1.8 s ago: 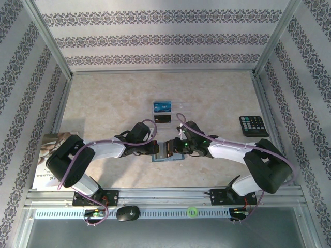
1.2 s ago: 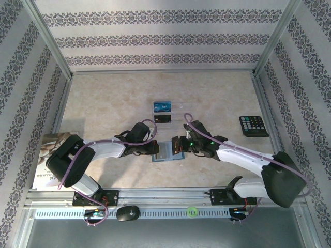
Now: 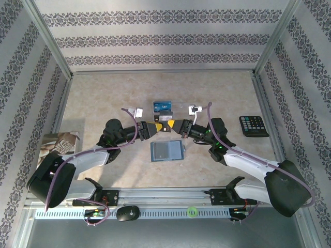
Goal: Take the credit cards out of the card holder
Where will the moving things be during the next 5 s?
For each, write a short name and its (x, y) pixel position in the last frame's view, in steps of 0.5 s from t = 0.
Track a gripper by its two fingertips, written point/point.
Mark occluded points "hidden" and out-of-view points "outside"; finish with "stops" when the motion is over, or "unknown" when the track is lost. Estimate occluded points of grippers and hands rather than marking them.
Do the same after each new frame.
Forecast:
black credit card: (165, 122) (167, 118) (166, 113) (164, 114) (163, 117) stops
robot's left gripper: (160, 125)/(162, 126) (161, 124)/(161, 124) (164, 106)/(164, 106) (158, 112)/(158, 113) (158, 120)/(158, 120) (160, 116)/(160, 116) (160, 116)/(160, 116) (162, 110)/(163, 113) (144, 89)/(154, 95) (129, 123)/(137, 122) (129, 127)/(137, 126)
robot's right gripper: (169, 122)/(169, 122) (167, 122)/(168, 122) (186, 126)/(187, 126) (189, 130)/(191, 130) (192, 129)/(193, 130) (192, 129)/(194, 129) (192, 130)/(193, 131) (191, 130)/(194, 131) (168, 141)/(174, 140) (156, 151)/(162, 146) (156, 155)/(162, 149)

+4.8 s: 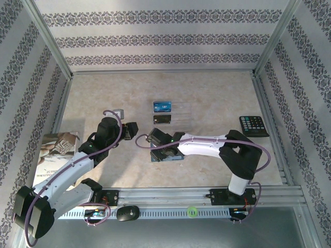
robot's left gripper: (128, 125)/(136, 124) (136, 131)/(141, 131) (153, 147)/(153, 147) (155, 152)/(156, 152) (158, 152)/(158, 152) stops
robot's right gripper: (156, 154)/(163, 148) (159, 151)/(160, 151) (161, 150)/(161, 150) (160, 150)/(160, 150) (173, 145)/(177, 145) (161, 142)/(165, 142) (179, 147)/(182, 147) (163, 143)/(166, 143) (164, 148)/(167, 148) (166, 147)/(168, 148) (167, 149)/(167, 149)

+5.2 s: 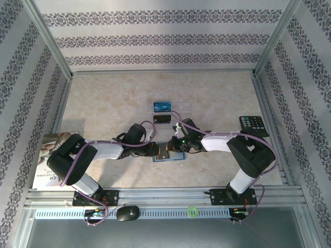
black credit card: (163, 151) (166, 151) (169, 151) (173, 147) (175, 134) (169, 120) (165, 117) stops
robot's left gripper: (159, 152)/(160, 152) (160, 152)/(160, 152) (160, 152)/(160, 152) (160, 152)/(160, 152) (159, 143)/(162, 143) (160, 122)/(161, 122) (158, 122)/(159, 122) (158, 122)/(158, 122) (160, 118)/(160, 118) (167, 108)/(167, 108) (160, 117)/(160, 117)
robot's right gripper: (167, 149)/(167, 149) (174, 147)/(174, 147) (171, 148)/(175, 148) (175, 146)/(175, 146) (180, 135)/(180, 135) (172, 117)/(172, 117) (172, 117)/(172, 117) (167, 118)/(167, 118) (176, 116)/(177, 116) (188, 120)/(189, 120) (190, 120)/(191, 121)

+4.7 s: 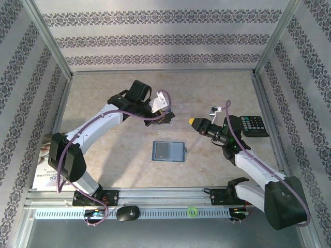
robot's left gripper: (163, 117)/(163, 117) (159, 119)/(159, 120) (160, 119)/(160, 119) (161, 117)/(161, 118) (162, 115)/(162, 118) (154, 92)/(159, 98) (127, 119)/(137, 120) (127, 125)/(135, 125) (142, 137)/(145, 137) (157, 150)/(157, 150) (158, 152)/(159, 152)
robot's right gripper: (190, 120)/(191, 121) (191, 120)/(191, 121) (190, 121)/(191, 121) (190, 121)/(191, 122) (190, 121)/(191, 122) (174, 132)/(178, 132) (157, 154)/(164, 149) (158, 156)/(163, 151) (164, 151)/(164, 151) (162, 149)/(162, 149) (166, 148)/(167, 148)

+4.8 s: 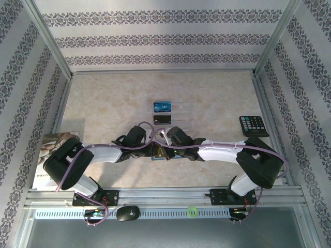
black credit card: (160, 150) (160, 150) (160, 150) (160, 150) (161, 150) (162, 149) (166, 148) (167, 148) (171, 146) (172, 136) (168, 124)
robot's left gripper: (159, 151)/(159, 151) (159, 152)/(159, 152) (159, 152)/(159, 152) (157, 151)/(157, 151) (156, 151)/(157, 151) (157, 151)/(157, 151) (157, 151)/(157, 151) (157, 151)/(157, 152) (157, 151)/(157, 151) (158, 141)/(160, 141) (158, 121)/(159, 121)
robot's right gripper: (163, 149)/(163, 149) (172, 144)/(177, 143) (164, 146)/(167, 146) (164, 147)/(168, 147) (166, 149)/(168, 149) (165, 148)/(166, 148) (172, 147)/(172, 147) (170, 147)/(174, 148) (172, 146)/(172, 146) (178, 137)/(178, 137) (172, 121)/(172, 121)

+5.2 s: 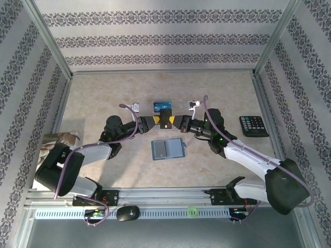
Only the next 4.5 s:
black credit card: (166, 119) (164, 117) (167, 114) (164, 107) (162, 112) (162, 115) (162, 118) stops
robot's left gripper: (157, 118)/(159, 118) (159, 116)/(159, 116) (162, 112)/(162, 112) (160, 107)/(160, 107) (162, 117)/(162, 118) (162, 119)/(162, 119) (163, 116)/(163, 117) (163, 117)/(163, 118) (164, 112)/(164, 116) (152, 86)/(161, 96)
robot's right gripper: (170, 118)/(170, 118) (168, 117)/(168, 117) (177, 120)/(179, 121) (185, 125)/(187, 126) (185, 126)/(187, 127) (185, 127)/(187, 128) (185, 122)/(186, 123) (186, 122)/(187, 123) (186, 123)/(187, 124) (169, 136)/(173, 136)

